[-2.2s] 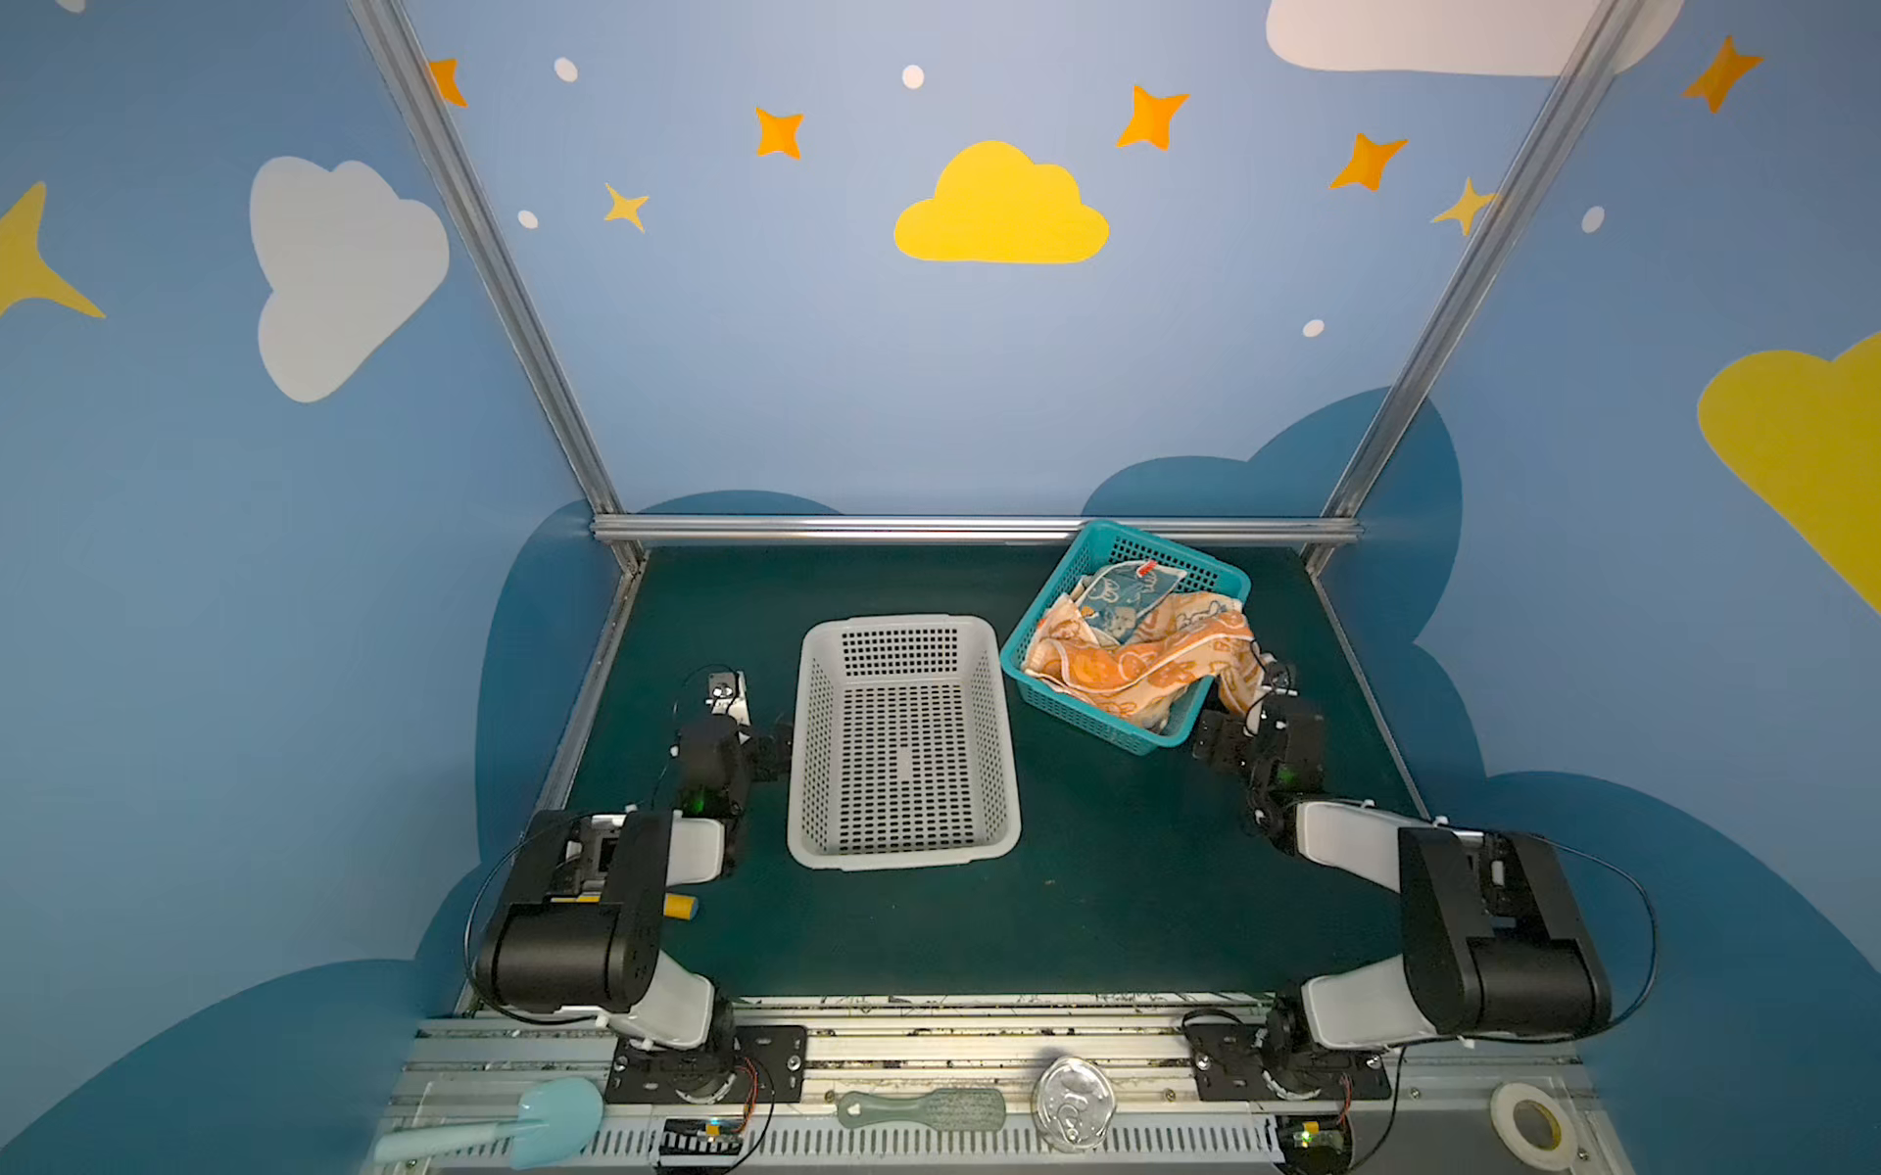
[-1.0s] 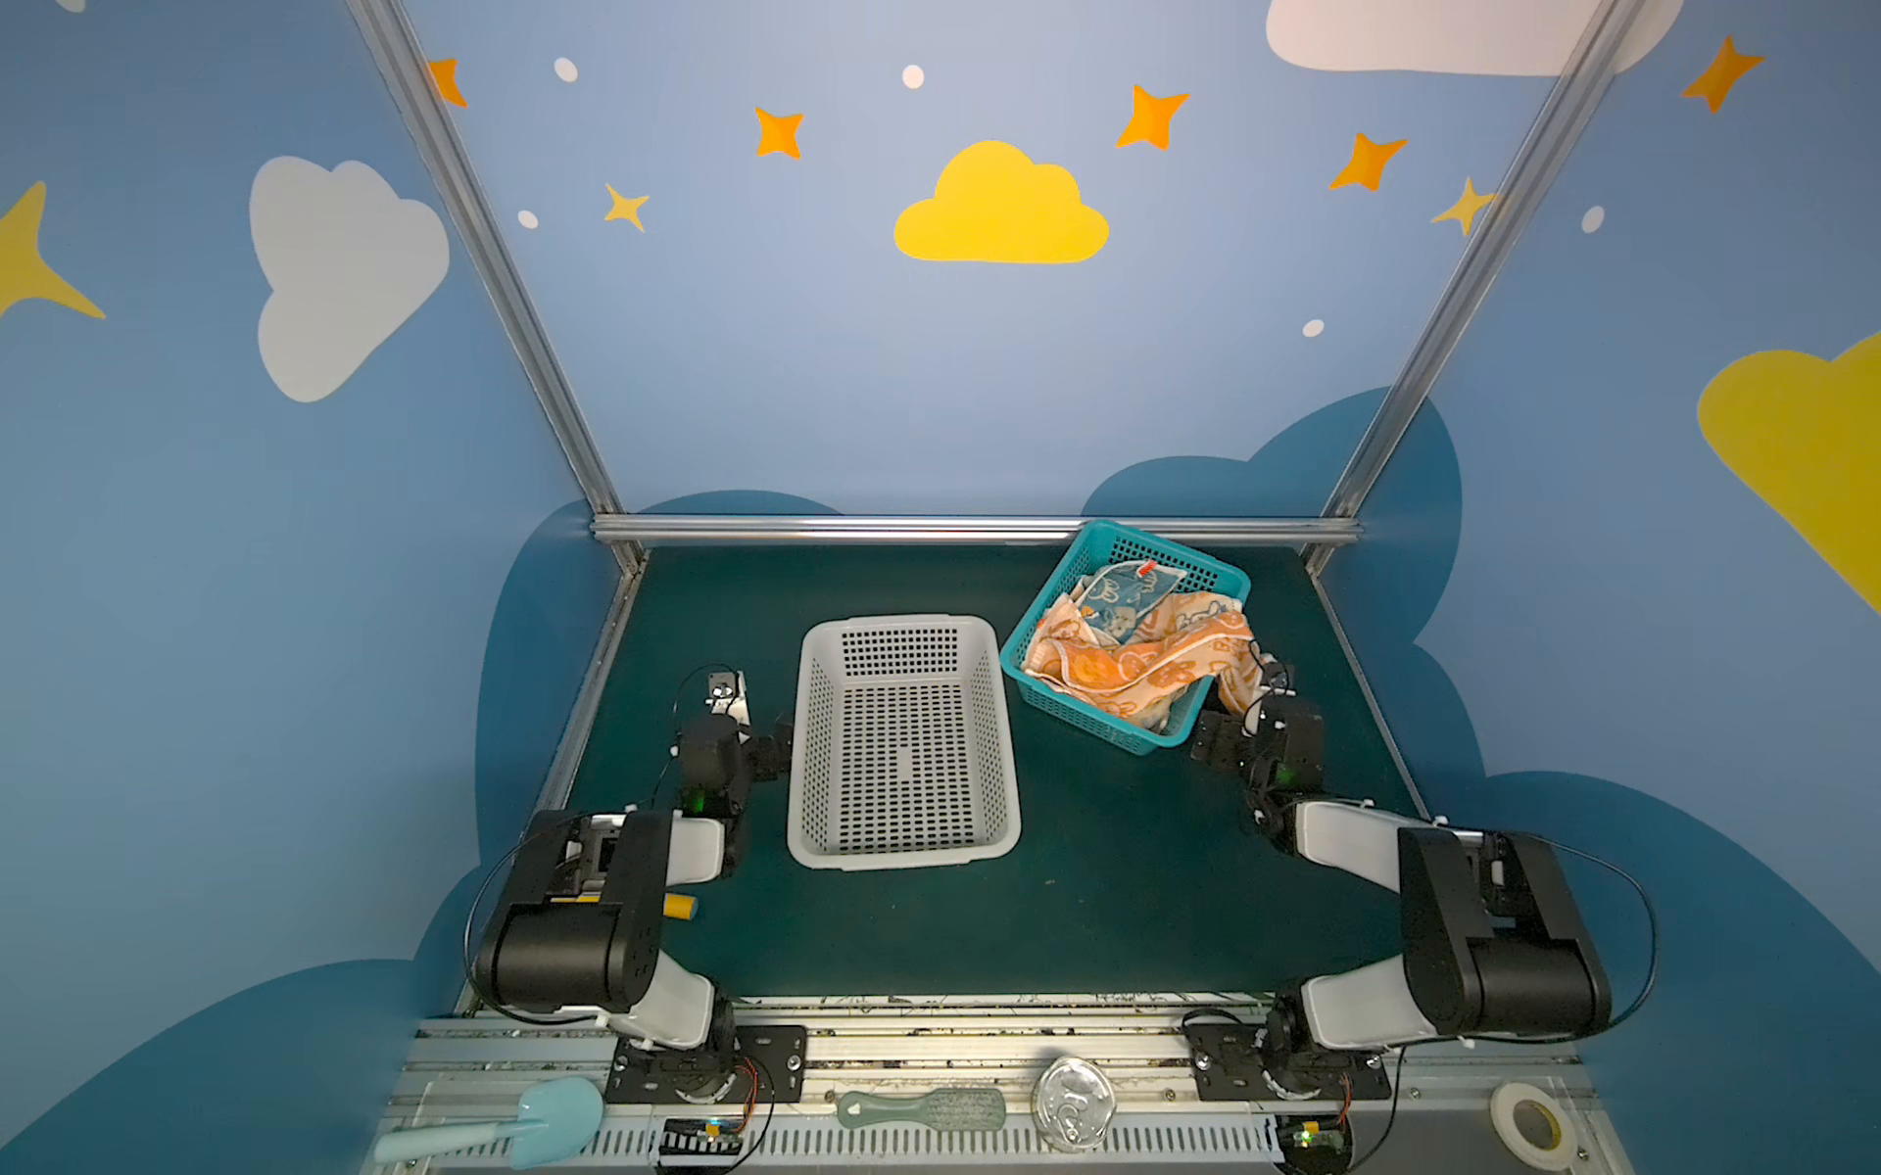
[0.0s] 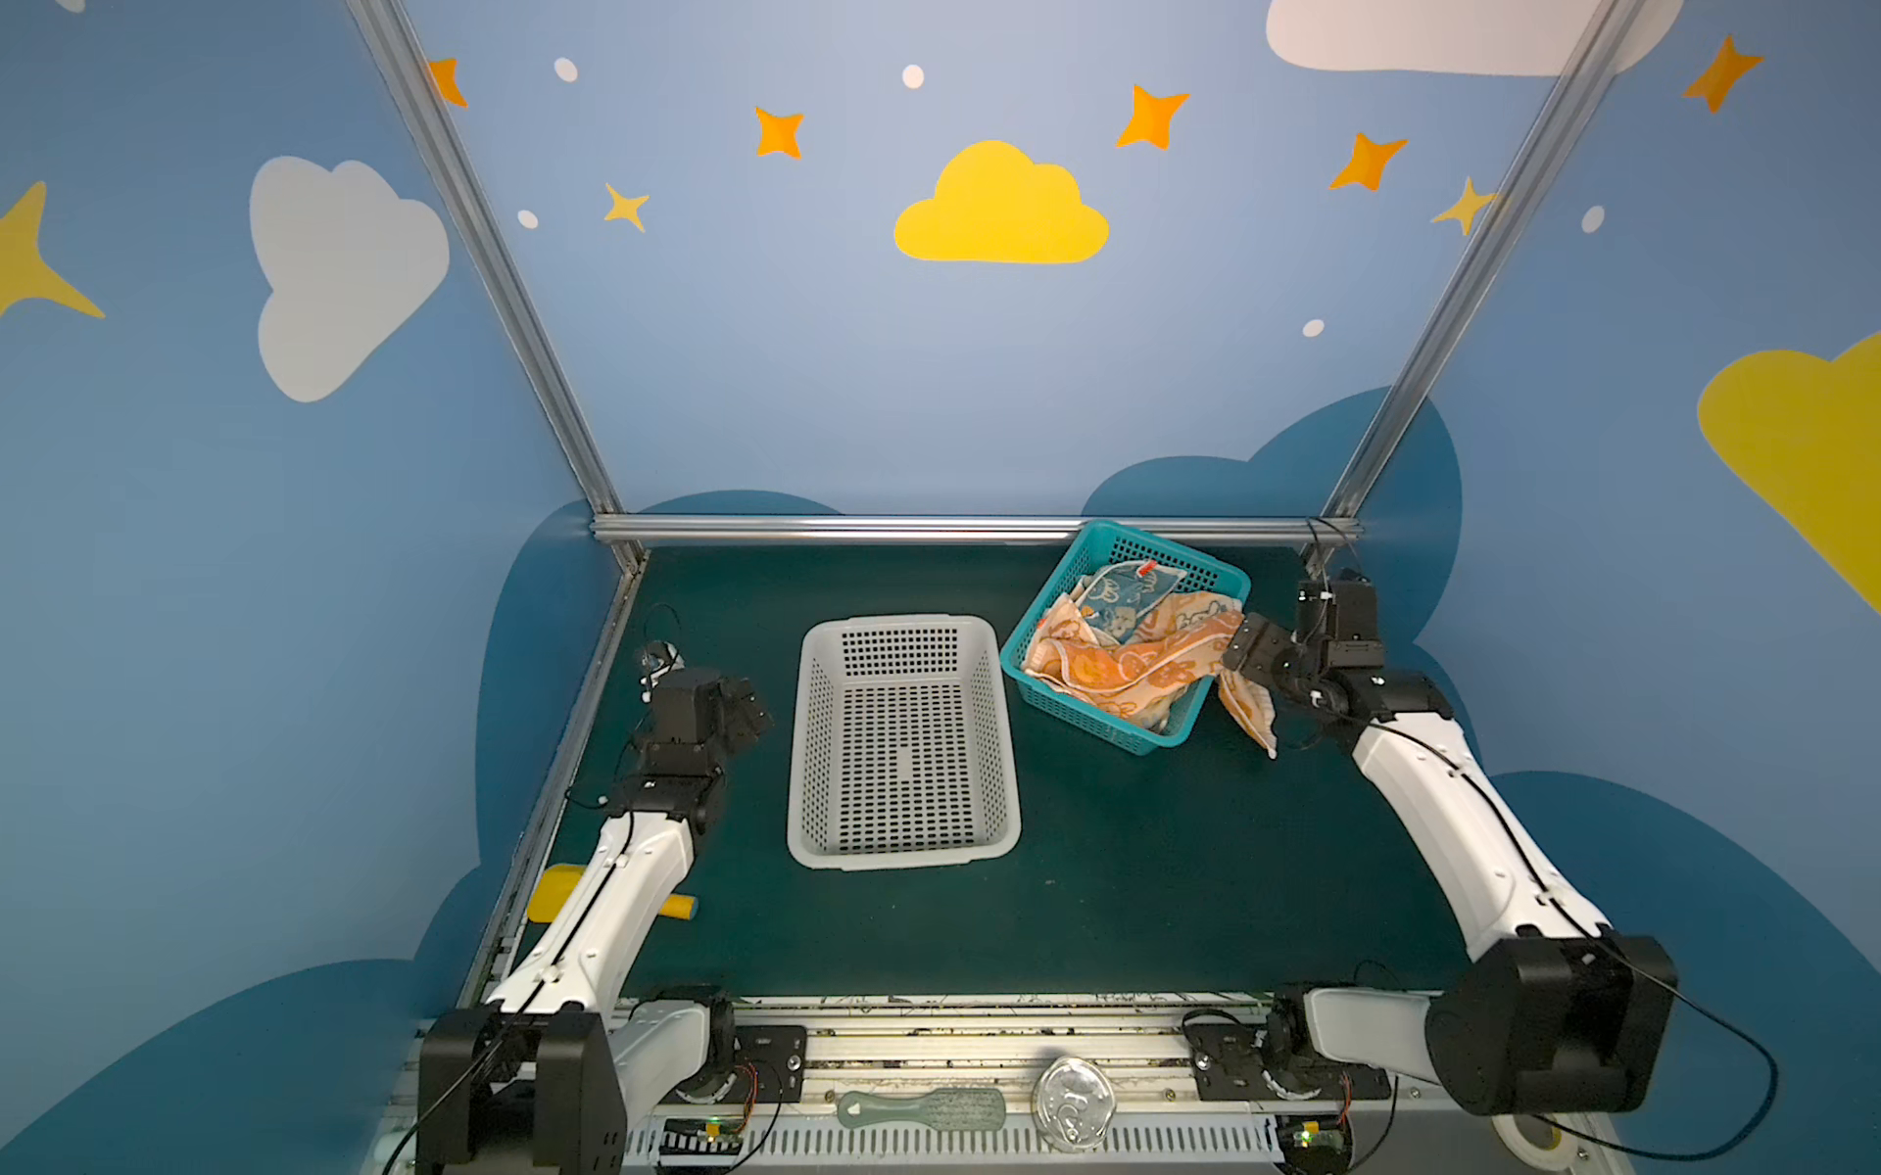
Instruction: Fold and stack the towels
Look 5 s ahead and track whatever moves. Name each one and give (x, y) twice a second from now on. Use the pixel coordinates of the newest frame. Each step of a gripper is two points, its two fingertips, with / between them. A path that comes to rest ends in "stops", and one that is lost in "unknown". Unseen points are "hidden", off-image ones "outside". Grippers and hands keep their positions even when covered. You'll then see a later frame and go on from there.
white plastic basket: (902, 743) (902, 743) (902, 743) (874, 737) (847, 731) (853, 727) (868, 707) (865, 703) (823, 703) (785, 692) (777, 684)
robot's left gripper: (671, 724)/(741, 689) (751, 771)/(813, 738) (772, 782)/(830, 746) (769, 804)/(826, 763) (763, 814)/(823, 773) (788, 794)/(843, 755) (837, 780)/(894, 748) (819, 767)/(874, 732) (778, 791)/(825, 744) (789, 801)/(833, 753) (792, 785)/(833, 735)
robot's right gripper: (1237, 639)/(1307, 674) (1030, 694)/(1096, 691) (977, 739)/(1024, 733) (943, 700)/(953, 697) (898, 674)/(927, 663) (937, 643)/(1005, 629) (1004, 752)/(1076, 755) (960, 763)/(1012, 775) (932, 733)/(951, 739) (891, 691)/(914, 697) (872, 666)/(927, 676)

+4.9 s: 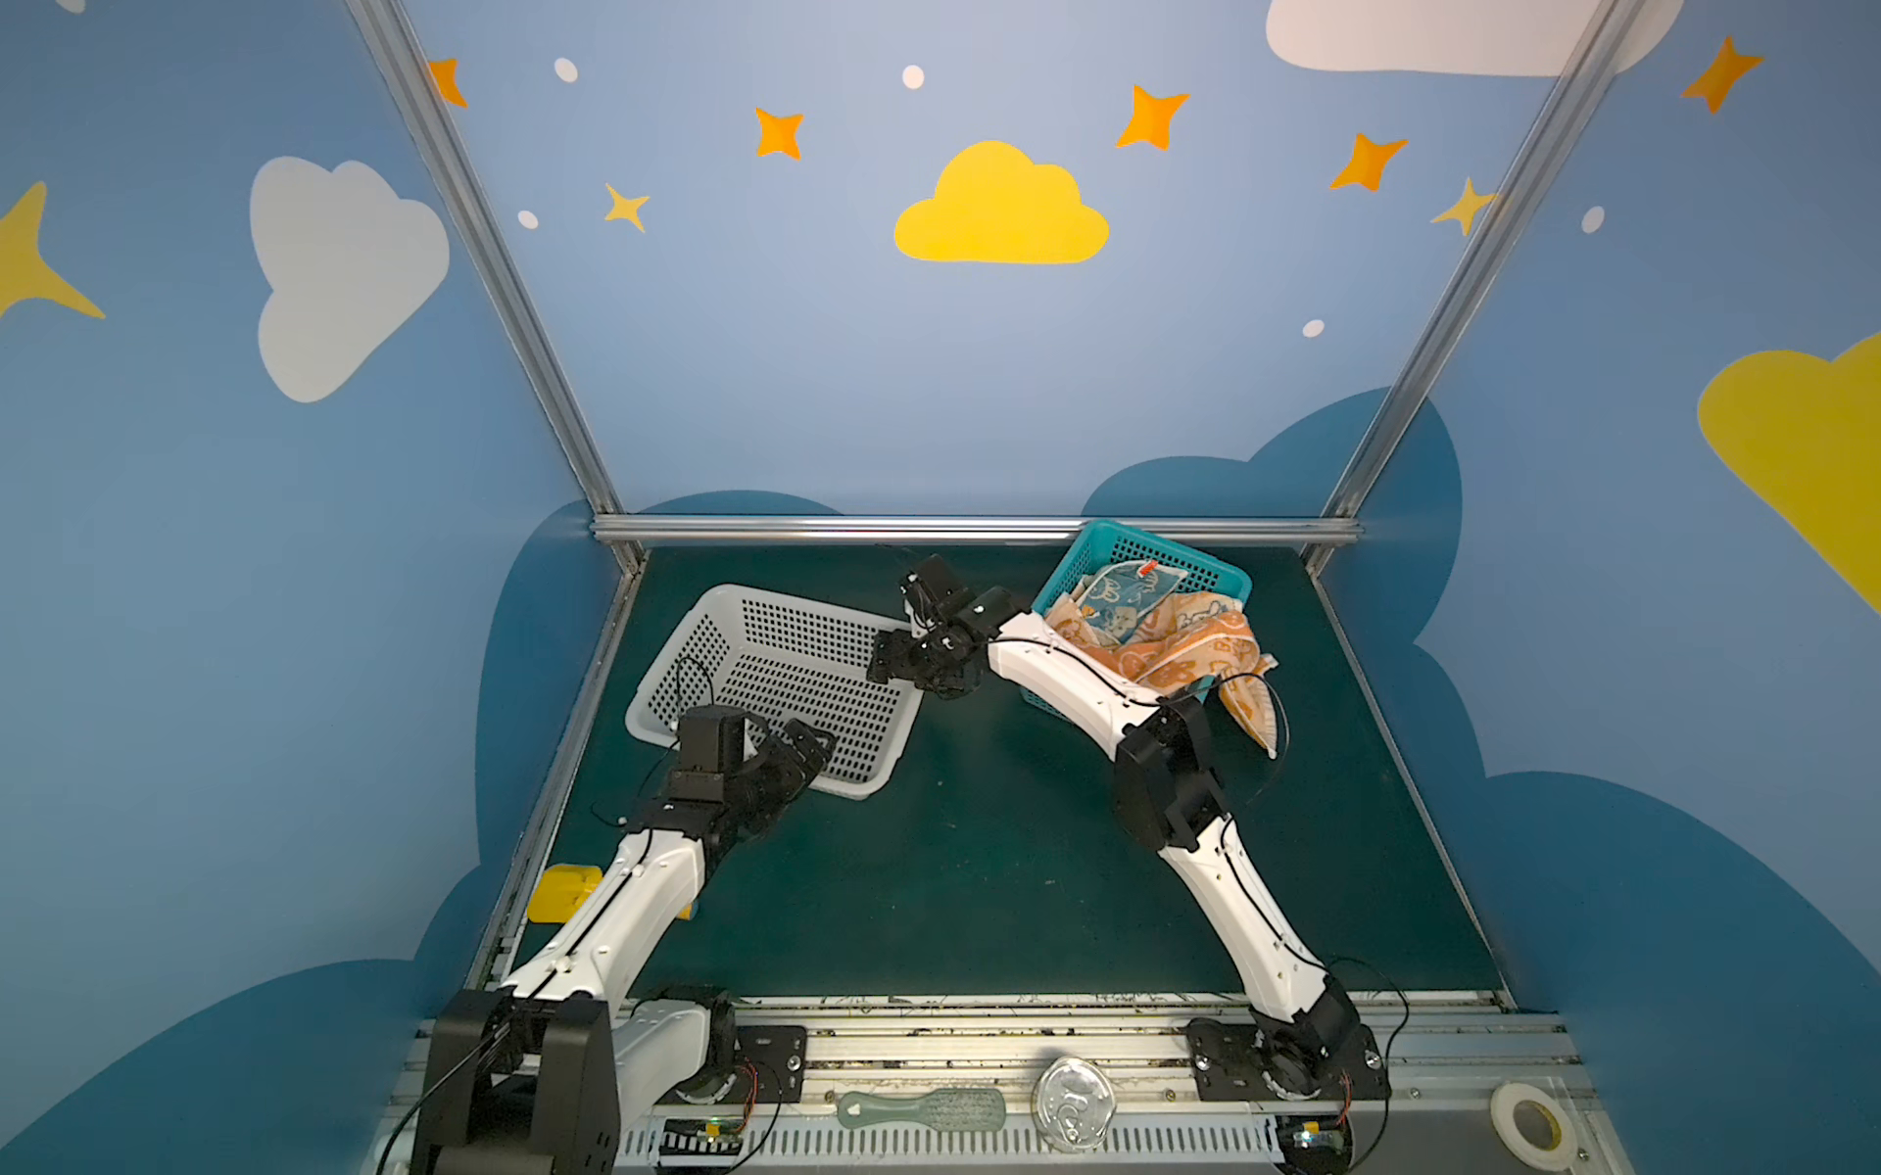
white plastic basket: (776, 687) (779, 673) (787, 639) (781, 627) (768, 625) (749, 620) stops
robot's left gripper: (790, 788)/(832, 739) (806, 758)/(845, 708) (798, 703)/(835, 653) (763, 703)/(798, 649) (759, 752)/(791, 694) (783, 757)/(816, 702) (822, 731)/(859, 682) (789, 710)/(824, 658) (775, 696)/(806, 643) (763, 695)/(794, 641) (746, 705)/(777, 649)
robot's right gripper: (870, 673)/(920, 682) (914, 649)/(972, 663) (905, 672)/(964, 686) (874, 661)/(925, 677) (832, 649)/(875, 668) (826, 631)/(871, 657) (914, 571)/(964, 594) (961, 619)/(1015, 633) (939, 648)/(993, 661) (876, 632)/(929, 644) (834, 637)/(882, 651)

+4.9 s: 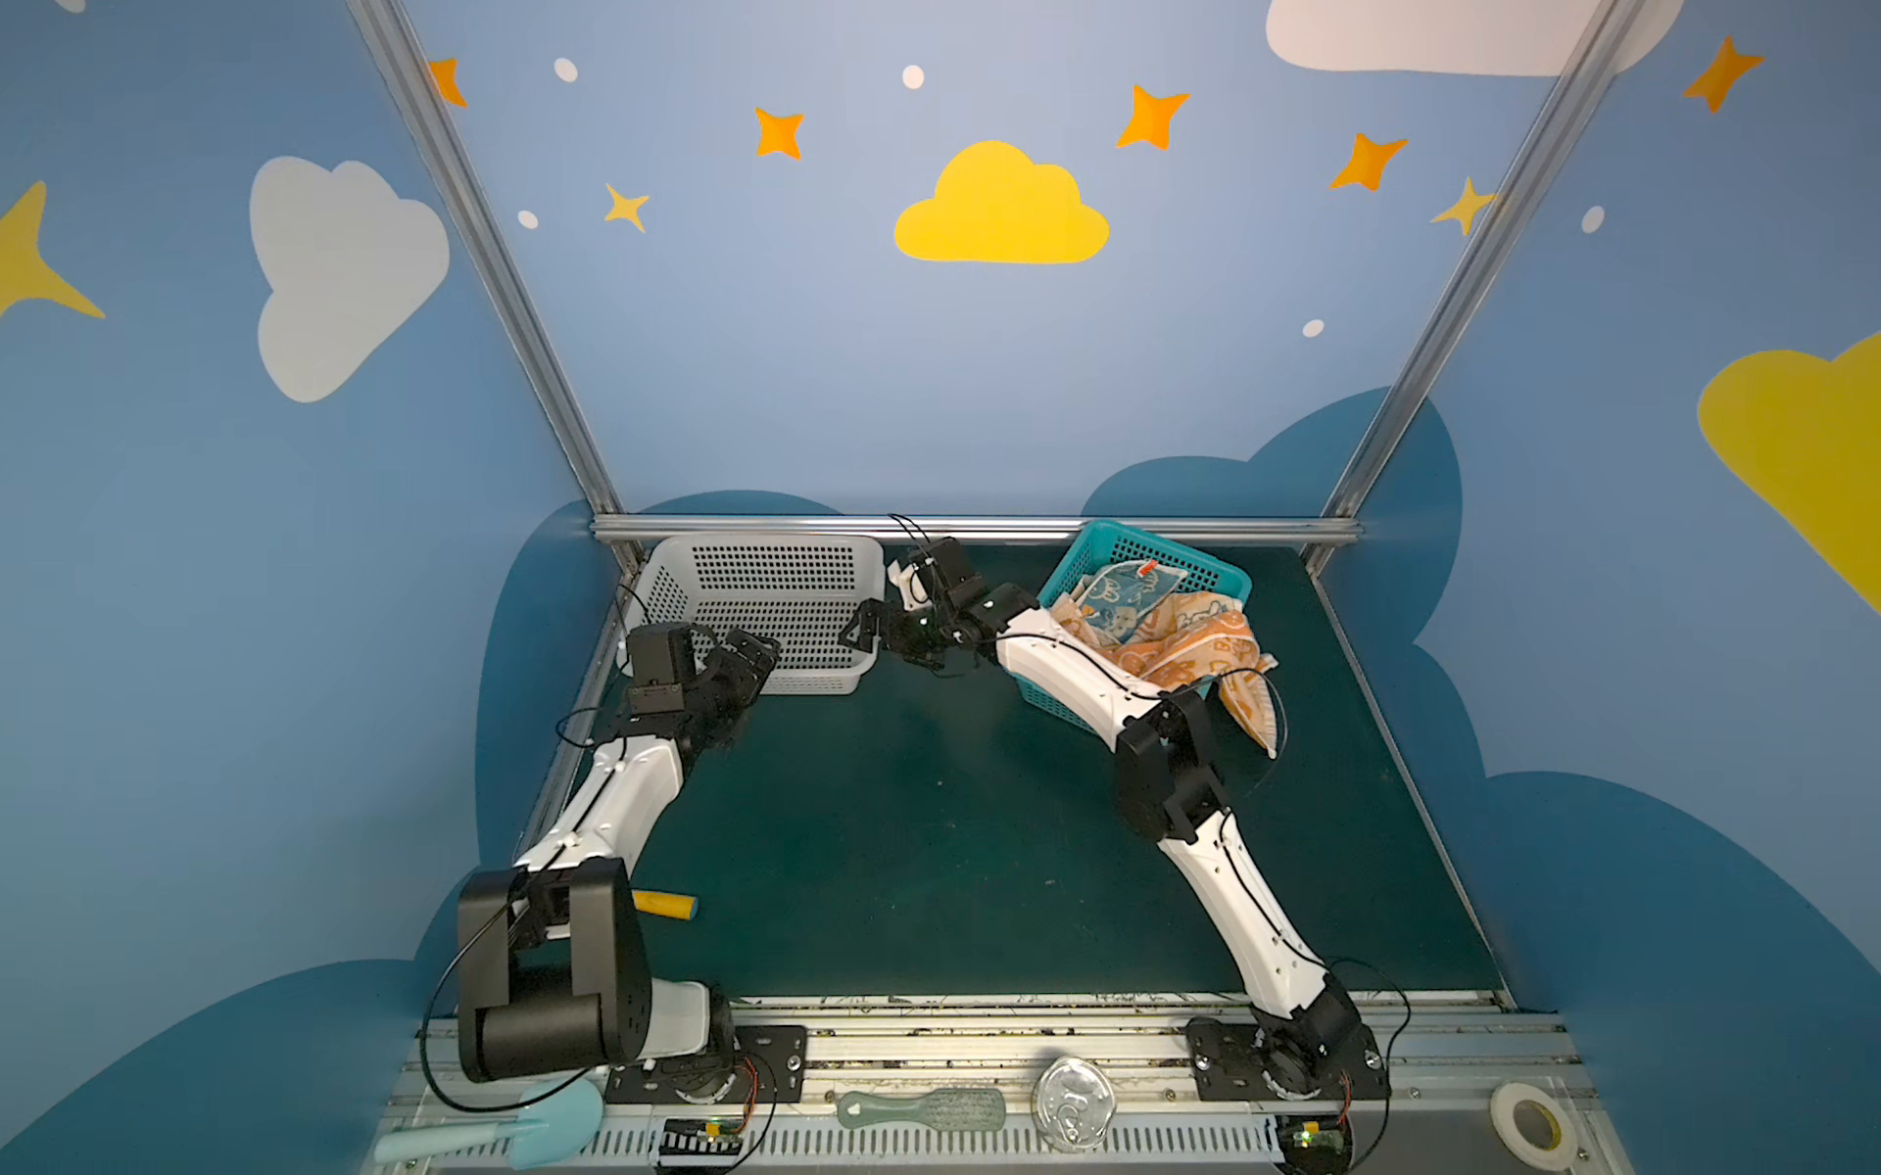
teal plastic basket: (1126, 634) (1126, 634) (1126, 634) (1126, 634) (1126, 634) (1126, 634) (1126, 634) (1132, 634) (1183, 642) (1218, 646) (1220, 646)
orange rabbit-print towel: (1120, 664) (1120, 664) (1120, 664) (1120, 664) (1120, 664) (1120, 664) (1120, 664) (1132, 667) (1183, 678) (1218, 682) (1210, 679)
blue patterned towel: (1126, 599) (1126, 599) (1126, 599) (1126, 599) (1126, 599) (1126, 599) (1126, 599) (1129, 599) (1152, 607) (1169, 613) (1170, 609)
cream towel with orange and blue letters: (1208, 655) (1208, 655) (1208, 655) (1208, 655) (1208, 655) (1208, 655) (1208, 655) (1208, 652) (1241, 645) stops
robot's left gripper: (745, 702)/(775, 645) (743, 712)/(775, 657) (744, 712)/(775, 656) (777, 700)/(815, 652) (902, 621)/(952, 592) (988, 618)/(1038, 597) (1018, 621)/(1068, 601) (1034, 640)/(1086, 622) (1083, 662)/(1136, 646) (1122, 690)/(1176, 675) (1031, 635)/(1079, 610)
robot's right gripper: (842, 636)/(891, 649) (810, 627)/(856, 642) (794, 633)/(835, 650) (871, 584)/(923, 596) (1100, 606)/(1163, 627) (1235, 683)/(1285, 736) (1234, 723)/(1260, 772) (1245, 731)/(1245, 732) (1291, 600)/(1292, 601) (1262, 589)/(1263, 589) (1167, 614)/(1197, 640)

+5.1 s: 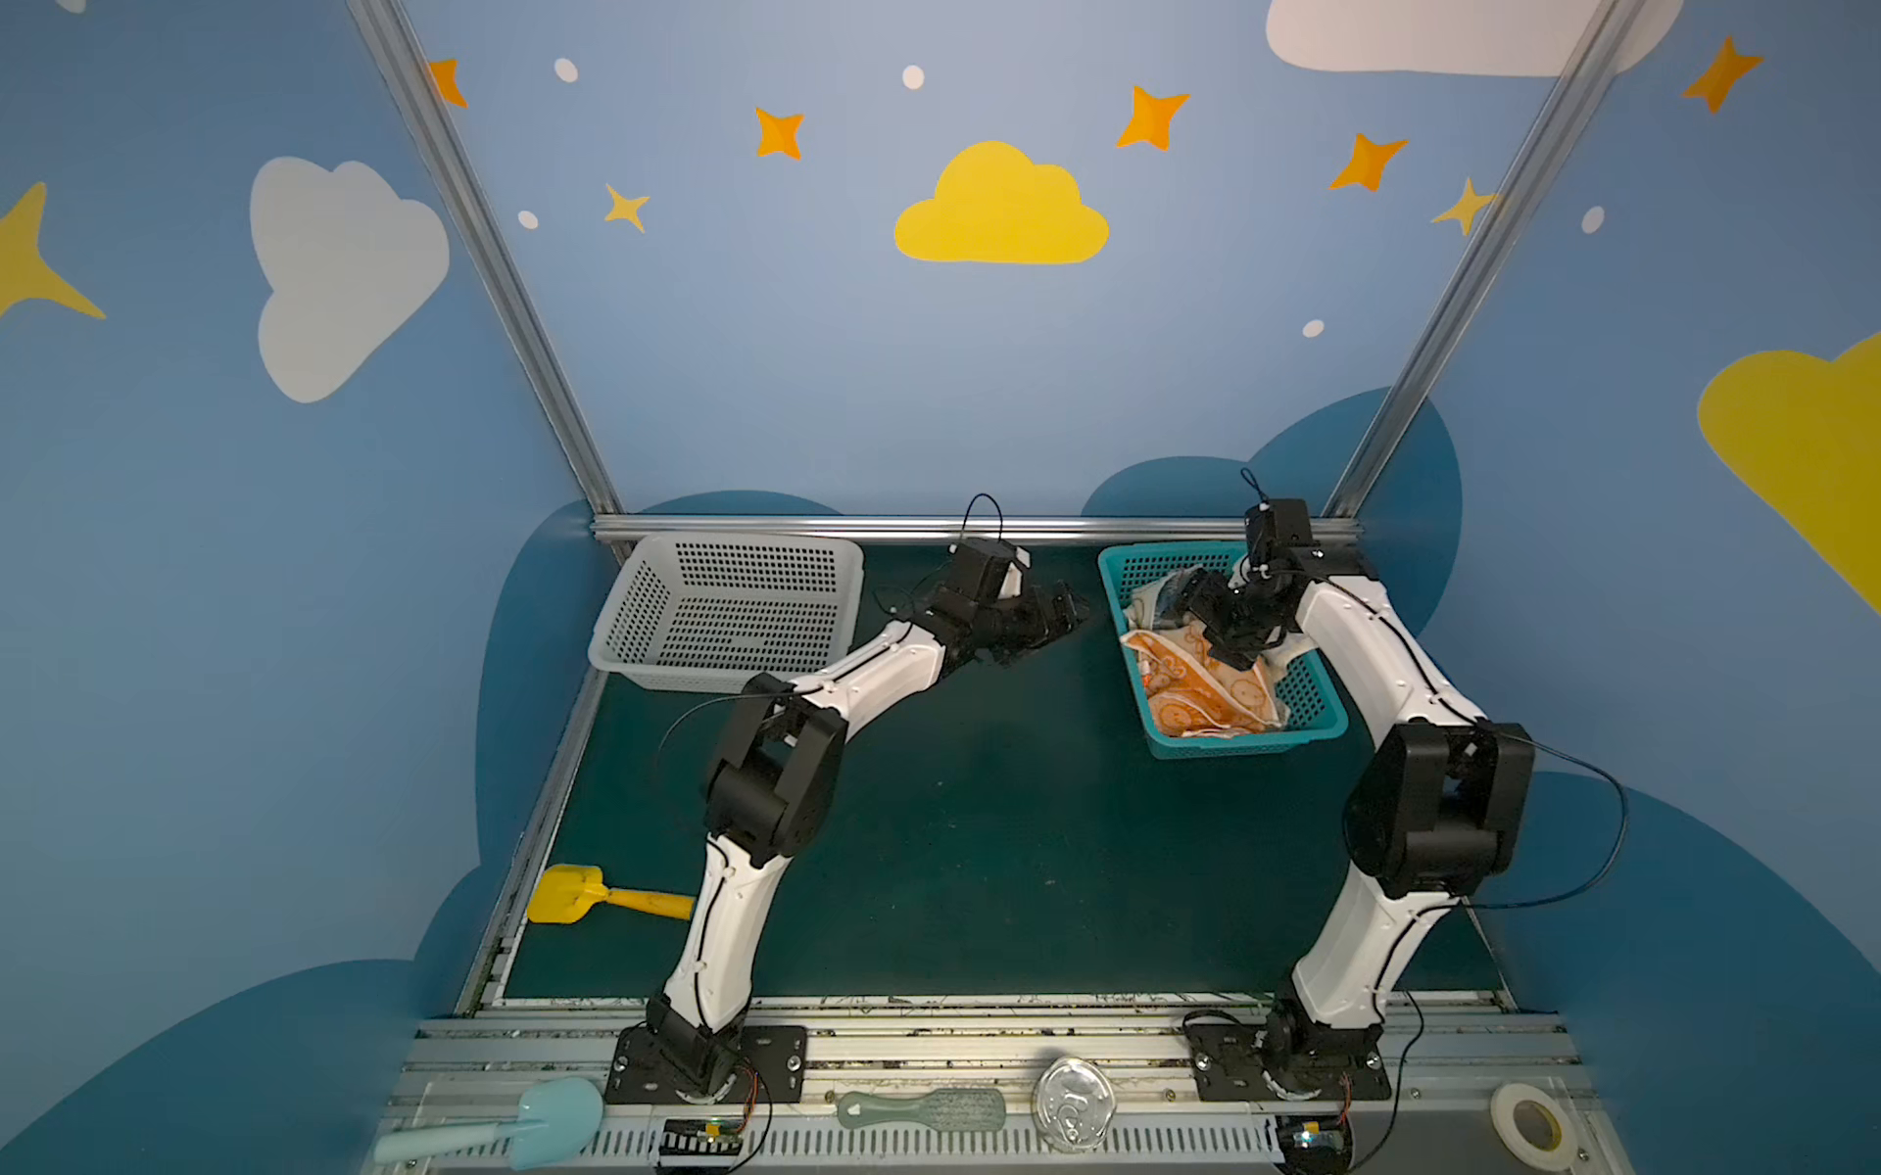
teal plastic basket: (1220, 646) (1220, 646) (1251, 646) stops
orange rabbit-print towel: (1208, 679) (1205, 676) (1234, 678) (1243, 679) (1241, 683) (1246, 687) (1246, 687) (1248, 687) (1249, 687) (1161, 685) (1051, 683)
robot's left gripper: (1047, 633)/(1094, 607) (1122, 645)/(1164, 615) (1161, 646)/(1202, 617) (1120, 642)/(1166, 615) (1047, 613)/(1100, 592) (1003, 673)/(1061, 660) (994, 704)/(1055, 694) (1003, 681)/(1065, 673) (986, 682)/(1045, 672) (955, 660)/(1012, 647) (869, 665)/(926, 647)
robot's right gripper: (1167, 613)/(1208, 649) (1254, 623)/(1299, 672) (1274, 639)/(1318, 691) (1259, 636)/(1305, 683) (1185, 618)/(1241, 649) (1180, 678)/(1233, 702) (1185, 678)/(1238, 700) (1200, 686)/(1253, 697) (1214, 687)/(1229, 688) (1210, 596)/(1211, 596) (1029, 509)/(1029, 509)

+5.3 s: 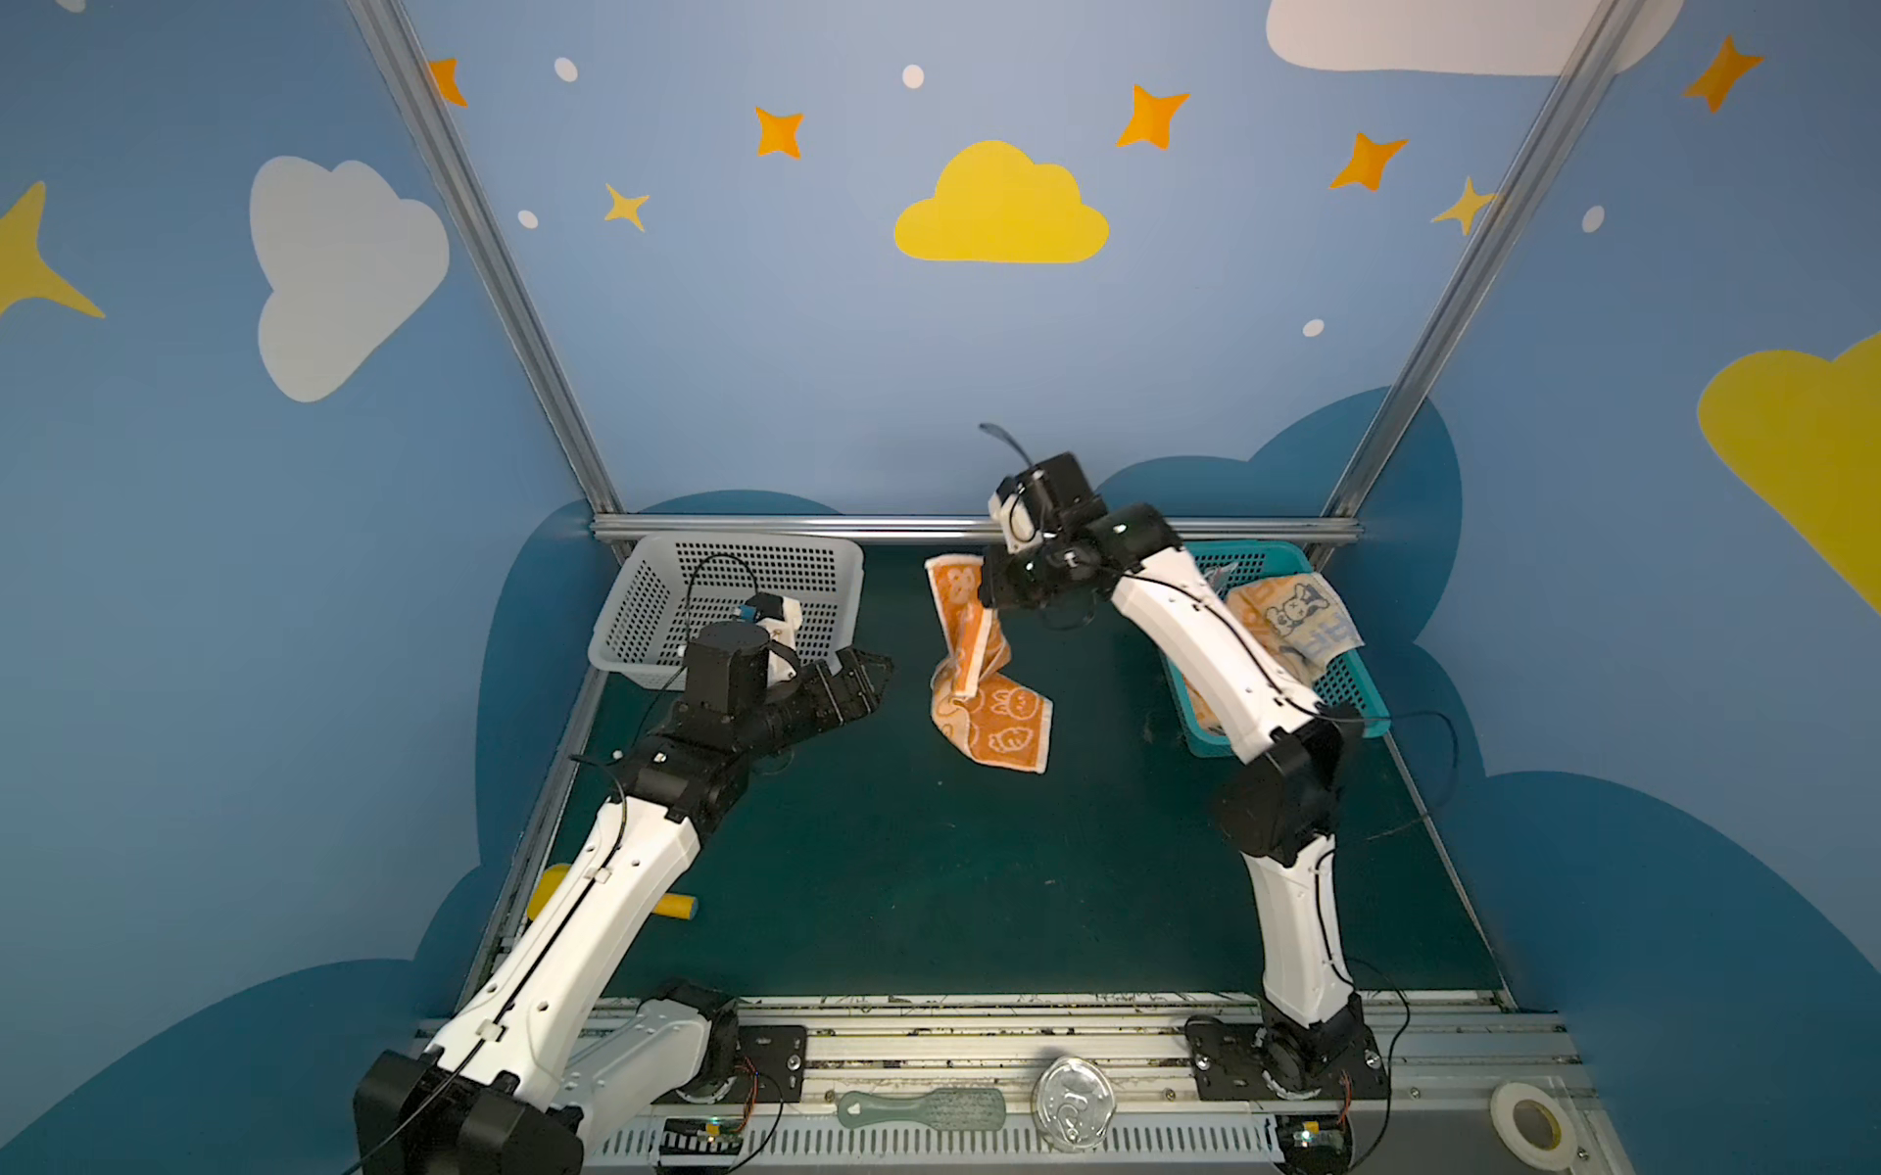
orange rabbit-print towel: (985, 681) (985, 693) (985, 705) (985, 710) (982, 709) (982, 708) (989, 710) (997, 713) stops
robot's left gripper: (833, 687)/(890, 663) (840, 709)/(895, 682) (845, 719)/(898, 690) (839, 724)/(892, 693) (845, 735)/(897, 702) (847, 735)/(899, 704) (868, 750)/(921, 721) (906, 789)/(964, 767) (928, 756)/(970, 740) stops
robot's right gripper: (978, 593)/(979, 593) (1042, 673)/(1042, 673) (1027, 654)/(1027, 654) (958, 739)/(980, 739) (1001, 727)/(1049, 741) (1009, 753)/(1041, 765) (1034, 758)/(1035, 758) (1077, 732)/(1078, 732) stops

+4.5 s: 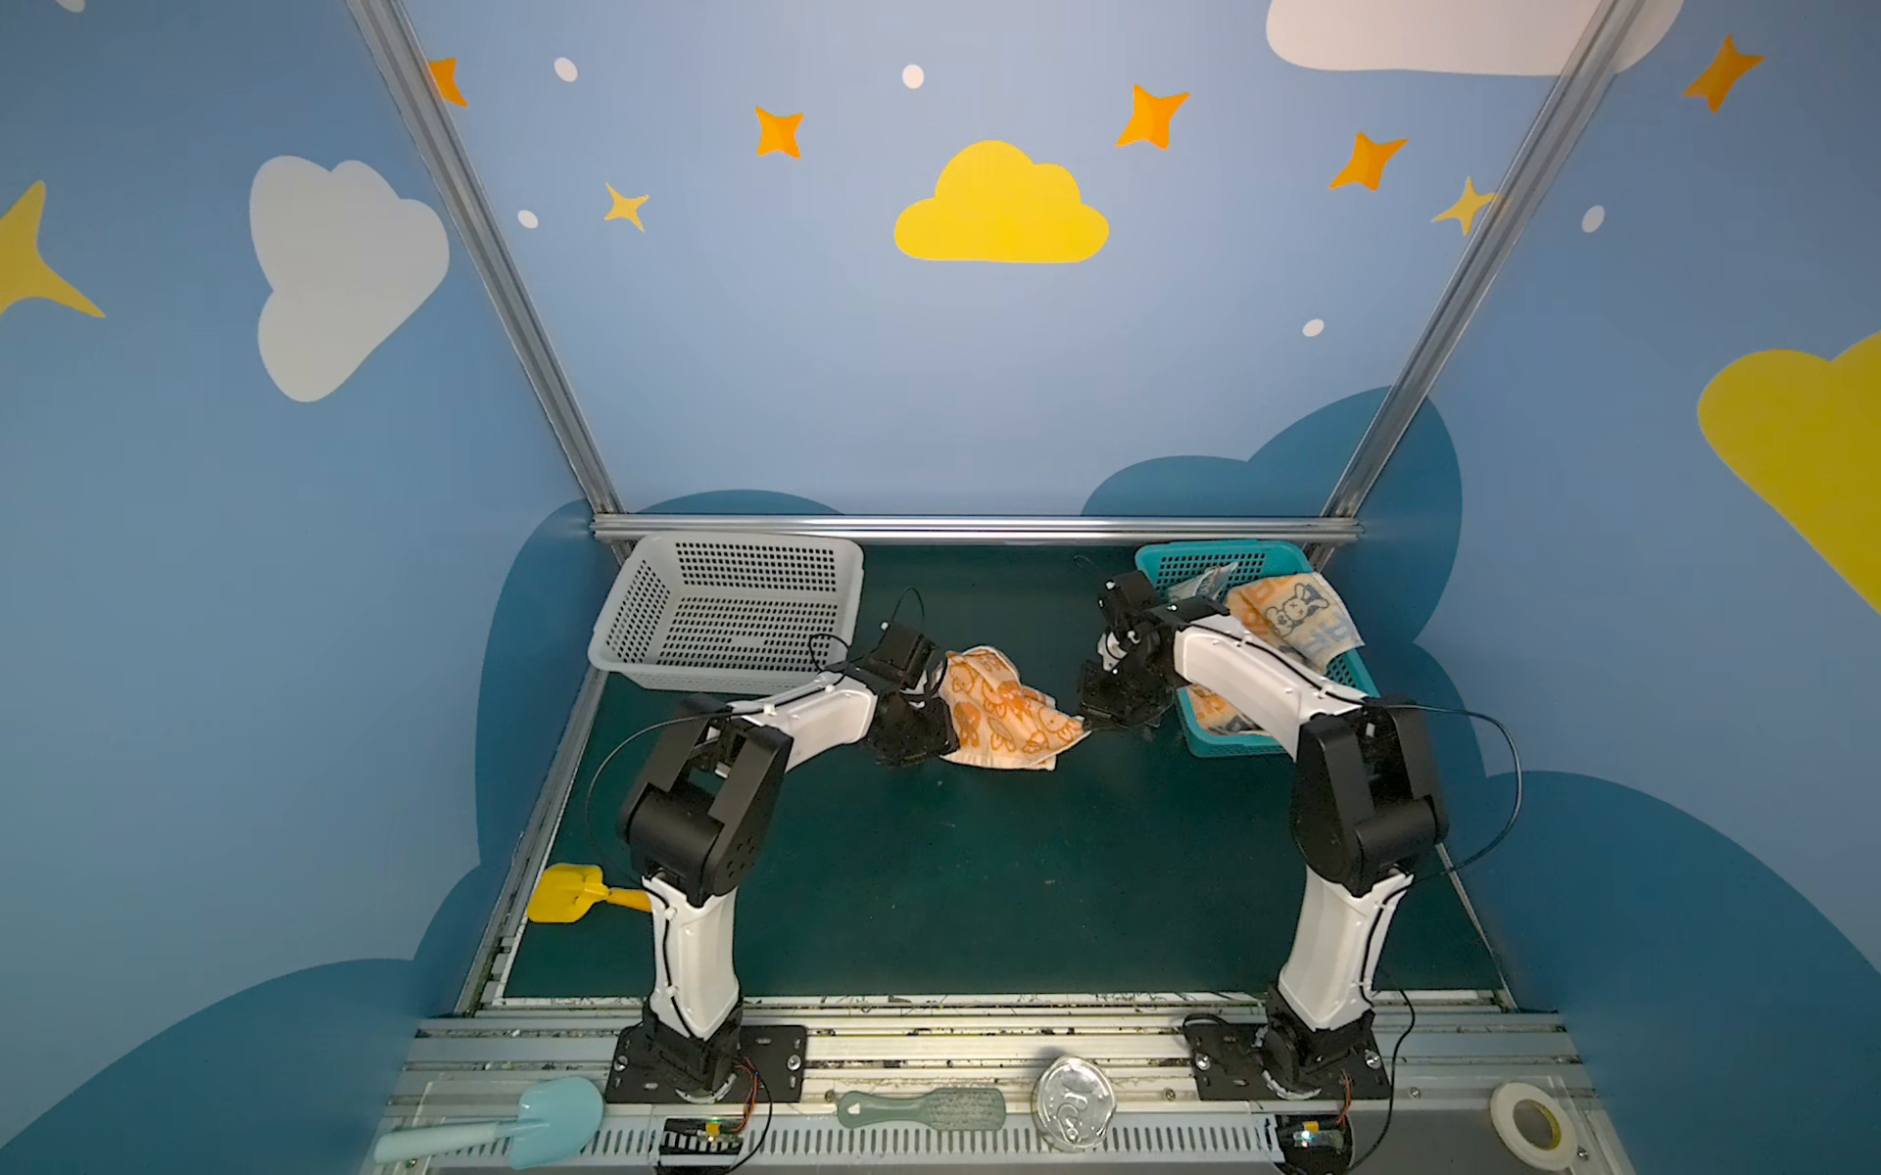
orange rabbit-print towel: (1002, 714) (1005, 717) (1008, 717) (996, 661) (983, 606) (982, 573) (1002, 652) (1007, 697) (995, 704) (992, 727) (996, 741)
robot's left gripper: (925, 752)/(956, 743) (940, 749)/(959, 746) (949, 750)/(955, 749) (947, 750)/(947, 750) (887, 550)/(888, 550) (856, 461)/(856, 461) (847, 513)/(847, 513) (899, 531)/(899, 531) (911, 567)/(911, 567) (901, 678)/(902, 678) (910, 747)/(910, 747)
robot's right gripper: (1086, 726)/(1087, 726) (1084, 728)/(1084, 728) (1082, 728)/(1083, 728) (1085, 729)/(1085, 729) (1093, 571)/(1094, 571) (1140, 489)/(1141, 489) (1185, 532)/(1186, 532) (1115, 556)/(1116, 556) (1094, 580)/(1095, 580) (1075, 720)/(1076, 720) (1075, 774)/(1075, 774)

